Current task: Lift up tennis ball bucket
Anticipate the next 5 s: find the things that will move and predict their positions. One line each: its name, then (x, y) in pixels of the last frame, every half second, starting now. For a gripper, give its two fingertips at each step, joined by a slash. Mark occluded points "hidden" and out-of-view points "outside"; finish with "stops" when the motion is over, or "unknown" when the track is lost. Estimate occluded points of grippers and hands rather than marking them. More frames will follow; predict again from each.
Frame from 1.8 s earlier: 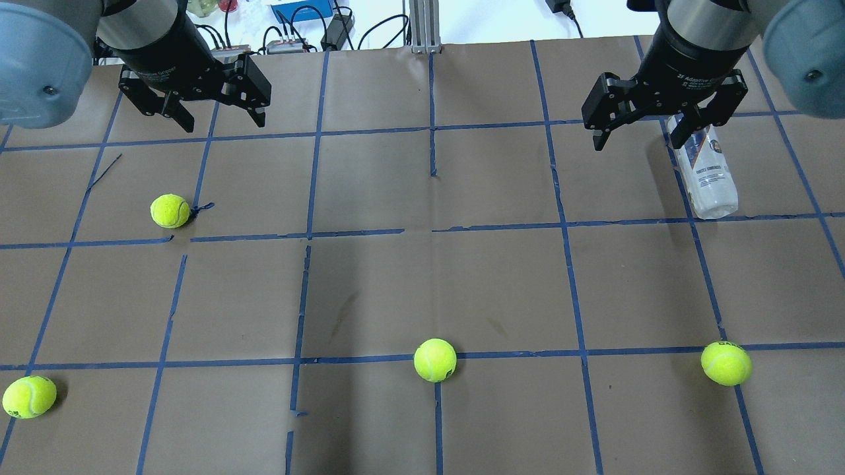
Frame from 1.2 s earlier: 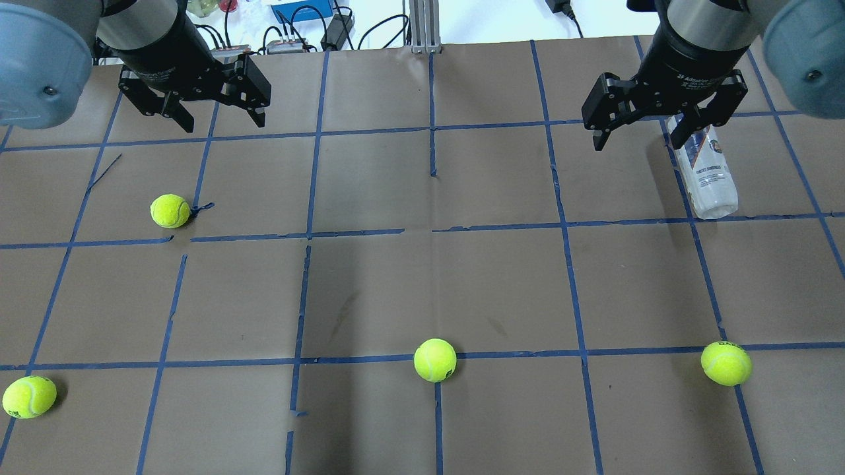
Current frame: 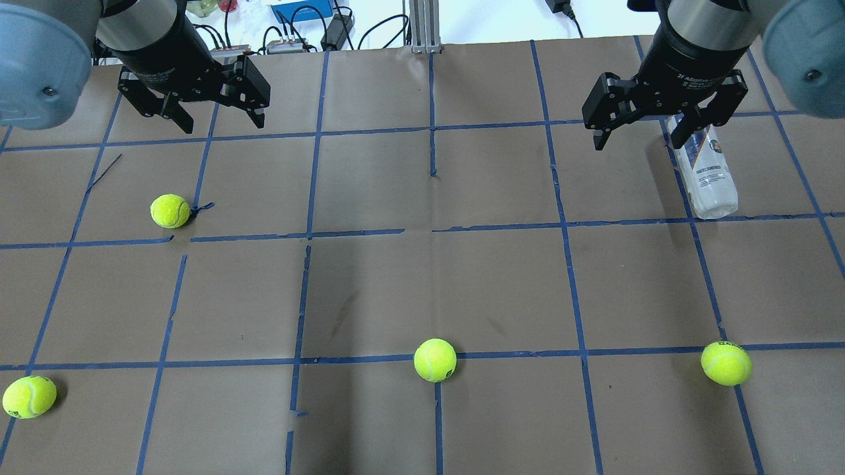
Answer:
white and blue tennis ball can: (702, 162) (702, 162) (702, 162) (702, 162) (702, 162) (702, 162) (703, 158) (664, 139) (511, 141) (444, 166) (406, 186)
robot's right gripper: (600, 144)/(672, 143) (603, 138)/(674, 137) (627, 130)/(691, 132) (658, 121)/(711, 123) (677, 134)/(725, 133) (677, 149)/(721, 147) (684, 149)/(715, 147) (653, 121)/(672, 119) (499, 133)/(512, 125) (409, 170)/(417, 157) (385, 191)/(389, 175)

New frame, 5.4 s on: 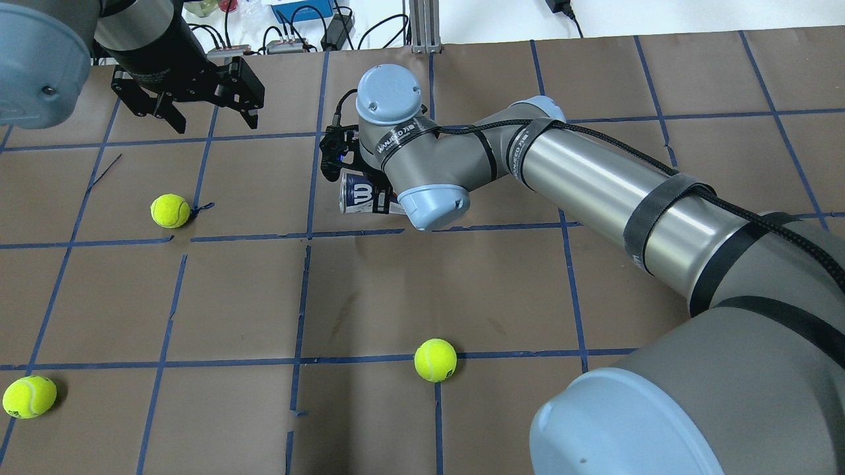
robot's left gripper: (186, 127)/(252, 123) (183, 128)/(249, 125) (187, 133)/(252, 132) (203, 145)/(257, 143) (240, 177)/(277, 163) (277, 191)/(301, 170) (314, 186)/(329, 160) (342, 192)/(354, 168) (355, 197)/(365, 178) (360, 199)/(367, 186) (365, 179)/(366, 176)
robot's right gripper: (384, 204)/(385, 185) (388, 223)/(392, 184) (398, 197)/(405, 153) (487, 134)/(513, 91) (570, 110)/(628, 90) (623, 131)/(698, 127) stops

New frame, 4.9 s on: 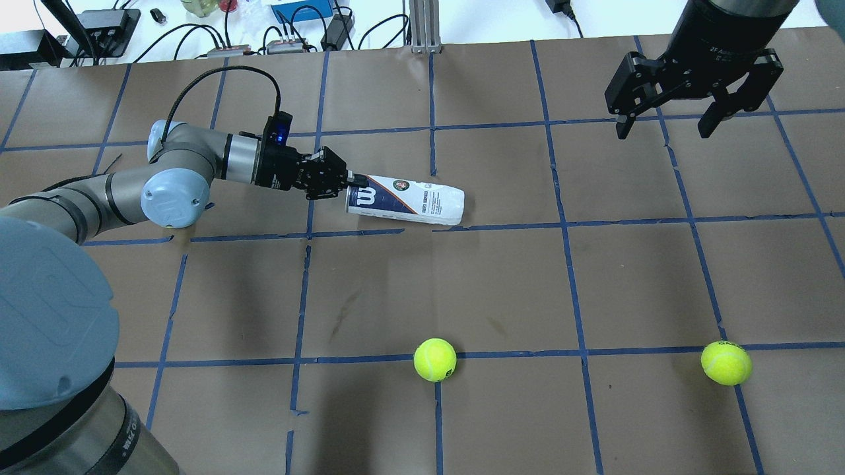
white and blue tennis ball can: (405, 201) (390, 171) (370, 154) (350, 138) (355, 133) (362, 138) (354, 142) stops
robot's left gripper: (365, 184)/(366, 182) (360, 146)/(361, 144) (357, 118)/(358, 116) (349, 105)/(352, 104) (369, 106)/(372, 106) (378, 112)/(381, 112) (366, 112)/(399, 114) (349, 99)/(403, 101) (277, 99)/(338, 96) (214, 149)/(279, 145) (192, 159)/(258, 156)

